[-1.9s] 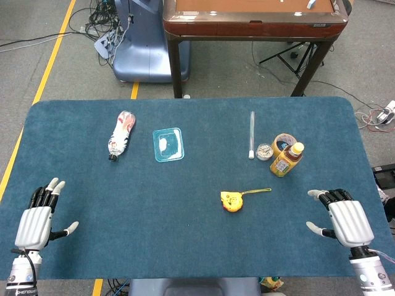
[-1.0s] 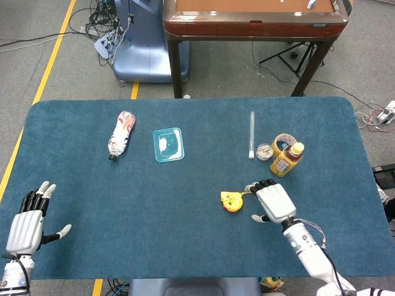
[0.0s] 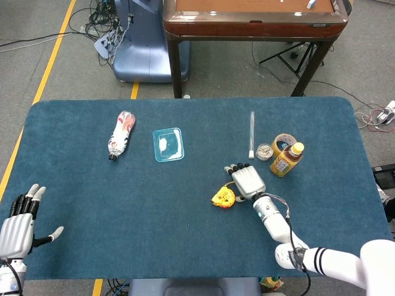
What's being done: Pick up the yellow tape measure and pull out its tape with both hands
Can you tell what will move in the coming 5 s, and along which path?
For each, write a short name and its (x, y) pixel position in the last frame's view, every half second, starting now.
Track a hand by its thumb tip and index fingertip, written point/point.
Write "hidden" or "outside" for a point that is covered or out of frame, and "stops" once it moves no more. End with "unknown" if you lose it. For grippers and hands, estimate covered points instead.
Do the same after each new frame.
yellow tape measure: (224, 197) (220, 200) (218, 200) (218, 200) (219, 198) (218, 194) (233, 191) (242, 192) (248, 192) stops
left robot hand: (63, 227)/(45, 187) (60, 226)/(42, 187) (61, 228)/(42, 188) (55, 230)/(34, 191) (55, 230)/(33, 191) (55, 228)/(34, 190) (57, 229)/(36, 190) (60, 228)/(41, 189) (62, 229)/(42, 190) (64, 229)/(44, 189) (65, 228)/(45, 190)
right robot hand: (236, 199)/(225, 168) (231, 198)/(218, 168) (214, 215)/(201, 190) (213, 211)/(202, 193) (215, 208)/(204, 192) (213, 203)/(204, 187) (231, 198)/(224, 180) (251, 197)/(246, 180) (259, 199)/(244, 171) (256, 192)/(240, 163) (251, 196)/(233, 171)

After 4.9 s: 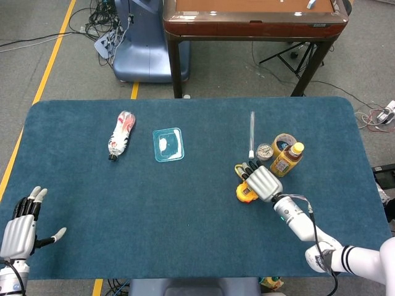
yellow tape measure: (248, 192) (245, 195) (242, 195) (239, 195) (240, 196) (232, 194) (216, 186) (200, 180) (187, 181) (179, 181) (172, 180)
left robot hand: (65, 228)/(46, 189) (62, 229)/(42, 191) (62, 230)/(42, 191) (63, 231)/(43, 192) (63, 230)/(44, 191) (68, 225)/(51, 185) (91, 211)/(78, 170) (126, 201)/(115, 160) (149, 195)/(136, 156) (156, 192)/(140, 155) (159, 190)/(141, 154)
right robot hand: (254, 194)/(238, 168) (238, 202)/(212, 181) (241, 204)/(220, 180) (244, 206)/(227, 180) (243, 206)/(229, 183) (235, 203)/(224, 181) (218, 196)/(210, 171) (202, 192)/(198, 164) (188, 193)/(186, 165) (179, 193)/(179, 165) (172, 192)/(173, 164)

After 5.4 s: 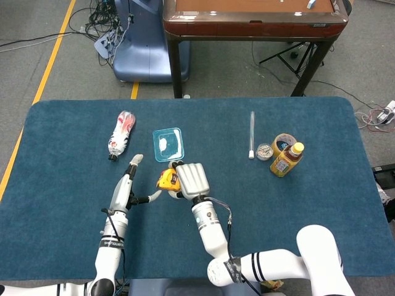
left robot hand: (161, 191)/(143, 155) (164, 191)/(145, 156) (162, 191)/(144, 156) (160, 190)/(141, 155) (158, 189)/(138, 155) (156, 188)/(136, 154) (151, 185)/(130, 153) (146, 183)/(125, 151) (142, 180)/(130, 162) (139, 178)/(136, 171) (137, 176)/(136, 174)

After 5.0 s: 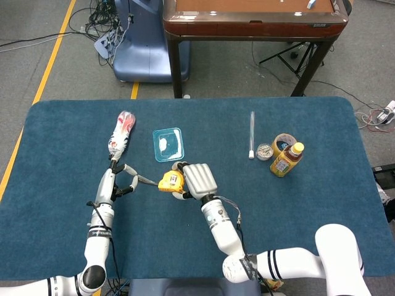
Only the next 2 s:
yellow tape measure: (172, 182) (173, 183) (180, 184) (191, 185) (201, 184)
left robot hand: (137, 176)/(136, 174) (134, 173)/(133, 172) (123, 172)/(123, 170) (111, 169)/(111, 167) (104, 166)/(104, 165)
right robot hand: (173, 193)/(172, 166) (174, 194)/(173, 167) (182, 195)/(181, 168) (193, 196)/(191, 170) (202, 196)/(201, 170)

